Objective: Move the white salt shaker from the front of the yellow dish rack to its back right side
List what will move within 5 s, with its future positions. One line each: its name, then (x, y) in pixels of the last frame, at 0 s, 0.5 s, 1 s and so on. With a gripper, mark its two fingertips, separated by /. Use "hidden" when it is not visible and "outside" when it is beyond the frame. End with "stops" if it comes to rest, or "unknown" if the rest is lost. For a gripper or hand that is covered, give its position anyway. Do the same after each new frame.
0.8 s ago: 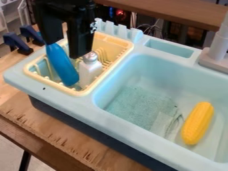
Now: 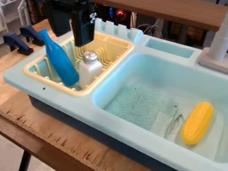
white salt shaker: (90, 71) (90, 71) (90, 71) (90, 71) (90, 71) (91, 53) (93, 37) (98, 40) (107, 45) (106, 48) (108, 49)
black robot gripper: (63, 34)/(84, 44) (69, 39)/(89, 49) (75, 44)/(94, 55) (79, 52)/(96, 61) (81, 58)/(95, 65) (81, 39)/(93, 44) (81, 22)/(94, 24) (86, 26)/(99, 28) (96, 32)/(109, 34) (96, 37)/(111, 38) (88, 30)/(112, 32)

